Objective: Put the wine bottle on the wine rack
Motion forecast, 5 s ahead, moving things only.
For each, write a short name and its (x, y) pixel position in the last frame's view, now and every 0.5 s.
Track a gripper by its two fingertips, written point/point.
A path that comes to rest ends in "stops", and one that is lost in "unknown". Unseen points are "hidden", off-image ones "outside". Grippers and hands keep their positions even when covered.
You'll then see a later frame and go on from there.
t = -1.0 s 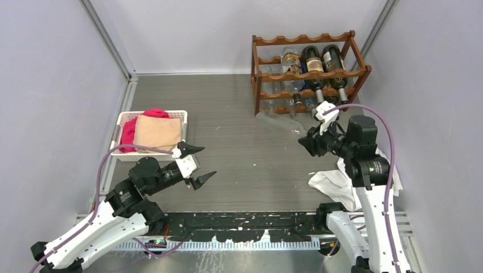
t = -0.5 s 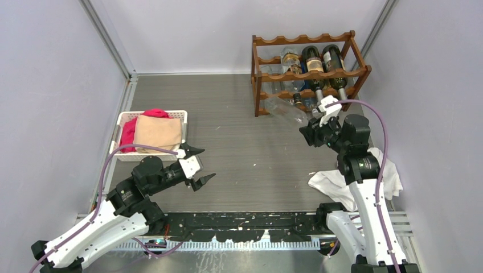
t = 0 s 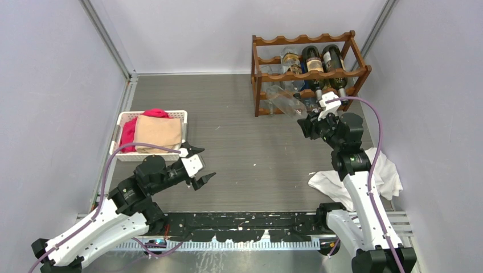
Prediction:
clear glass bottle: (286, 103) (283, 99) (281, 95) (279, 93) (276, 89) (272, 82) (270, 79) stops
robot's left gripper: (206, 151)/(216, 172) (208, 151)/(218, 172) (213, 147)/(223, 168) (219, 134)/(230, 153) (228, 120)/(241, 137) (227, 113)/(241, 127) (223, 109)/(238, 120) (222, 105)/(237, 115) (220, 99)/(235, 106) stops
robot's right gripper: (299, 119)/(306, 116) (294, 116)/(301, 113) (289, 111)/(296, 109) (286, 111)/(293, 108) (285, 107)/(292, 105) (277, 97)/(284, 95) (271, 97)/(278, 95) (272, 100)/(280, 98) (271, 97)/(278, 95) stops

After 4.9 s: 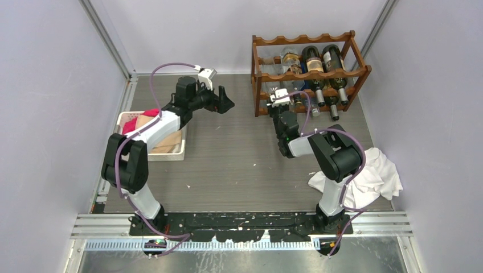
robot's left gripper: (220, 99)/(233, 104) (219, 98)/(233, 102) (218, 98)/(231, 101) (218, 97)/(231, 101) (217, 99)/(230, 102) (215, 96)/(228, 99) (202, 86)/(219, 86) (167, 55)/(188, 52) (158, 60)/(179, 57) (154, 72)/(176, 71) (157, 86)/(178, 85)
robot's right gripper: (271, 95)/(279, 94) (270, 87)/(277, 86) (269, 87)/(276, 87) (267, 86)/(280, 85) (260, 93)/(279, 89) (259, 101)/(280, 95) (283, 91)/(306, 79) (343, 52)/(376, 55) (365, 47)/(401, 57) (362, 57)/(396, 66) (356, 68)/(389, 77)

